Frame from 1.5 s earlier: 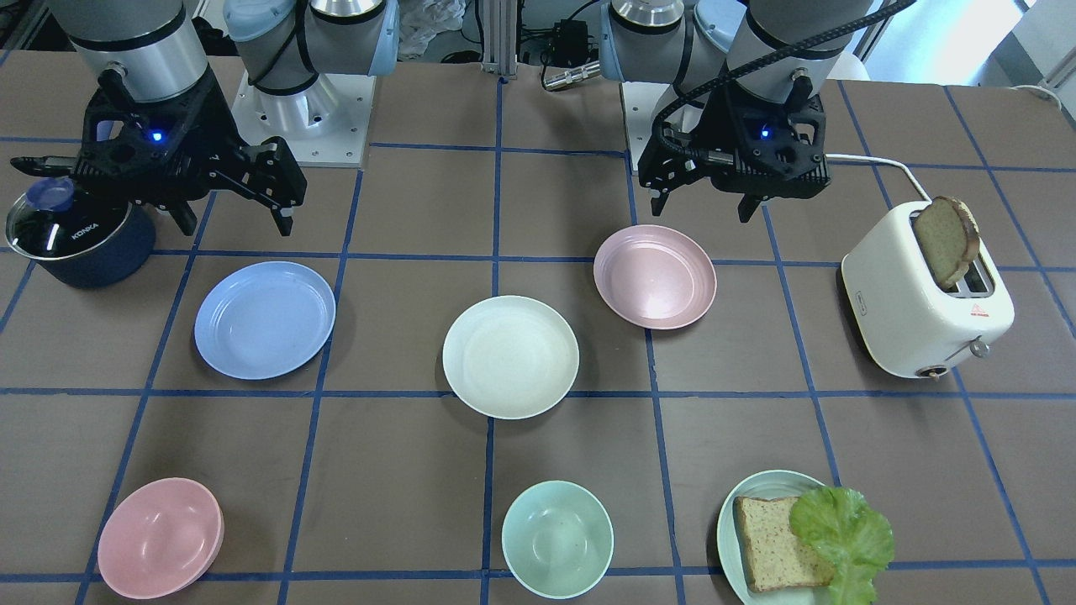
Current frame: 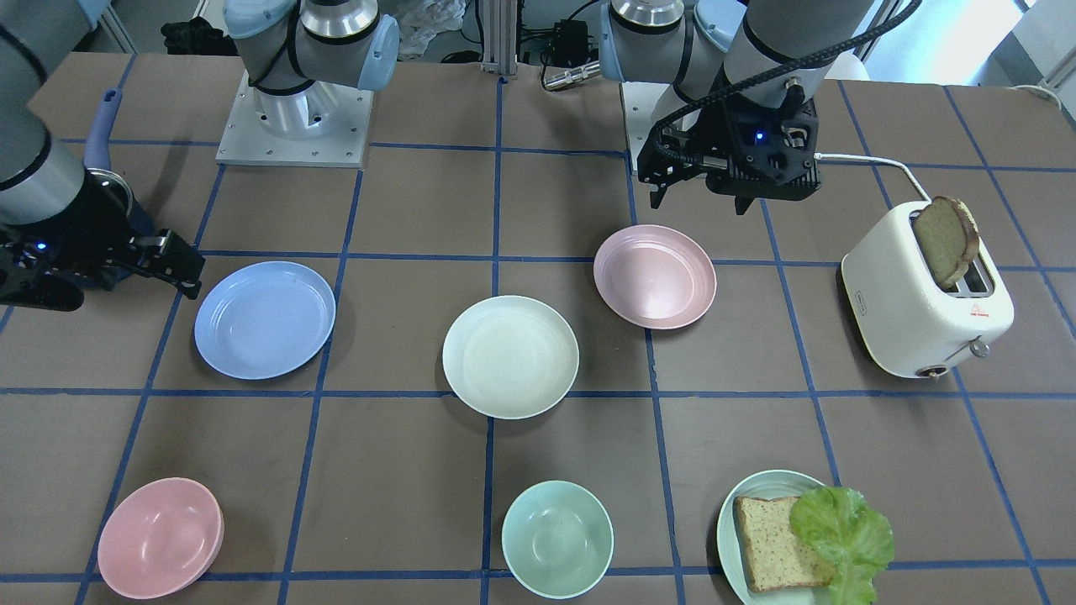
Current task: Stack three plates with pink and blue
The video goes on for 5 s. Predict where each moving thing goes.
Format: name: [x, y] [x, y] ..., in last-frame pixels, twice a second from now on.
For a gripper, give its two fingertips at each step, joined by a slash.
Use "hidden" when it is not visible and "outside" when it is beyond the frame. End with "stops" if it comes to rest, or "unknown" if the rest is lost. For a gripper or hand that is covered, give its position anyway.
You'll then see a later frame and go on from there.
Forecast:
blue plate: [264, 319] [264, 319] [264, 319] [264, 319] [264, 319] [264, 320] [264, 326] [260, 334] [244, 336] [227, 336] [247, 337]
pink plate: [654, 276] [654, 276] [654, 276] [654, 276] [655, 276] [657, 278] [660, 304] [653, 330] [589, 344] [517, 355] [510, 356]
robot's left gripper: [735, 209]/[658, 204] [705, 242]/[636, 237] [657, 266]/[597, 261] [637, 278]/[584, 275] [621, 279]/[578, 277] [603, 282]/[593, 281] [602, 289]/[599, 289] [594, 319]/[591, 318] [503, 347]/[500, 347] [450, 351]/[447, 351] [465, 335]/[437, 334]
robot's right gripper: [202, 290]/[125, 283] [193, 343]/[128, 338] [227, 330]/[166, 331] [220, 321]/[162, 319] [223, 321]/[169, 318] [228, 319]/[183, 315] [218, 320]/[198, 318] [203, 323]/[200, 323] [184, 324]/[181, 324] [158, 324]/[156, 324] [161, 323]/[159, 323]

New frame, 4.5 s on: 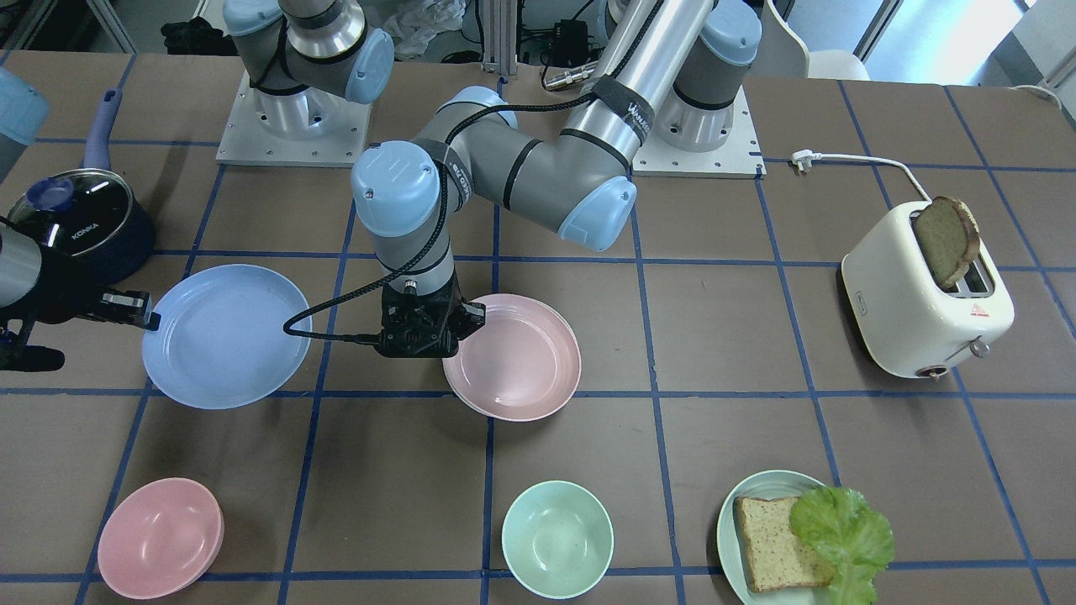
blue plate: [225, 336] [249, 337] [295, 342] [384, 352] [473, 363] [491, 362] [500, 358] [508, 355] stops
robot's left gripper: [449, 351]/[446, 351] [469, 333]/[436, 331] [547, 306]/[476, 301] [657, 272]/[578, 271] [709, 255]/[631, 252] [713, 253]/[636, 250] stops
robot's right gripper: [159, 324]/[156, 324] [162, 323]/[160, 323] [218, 326]/[215, 325] [330, 337]/[327, 336] [416, 338]/[413, 337] [438, 330]/[435, 329] [440, 335]/[432, 333] [402, 357]/[354, 348] [287, 331]/[218, 328] [267, 253]/[180, 251] [269, 238]/[178, 235]

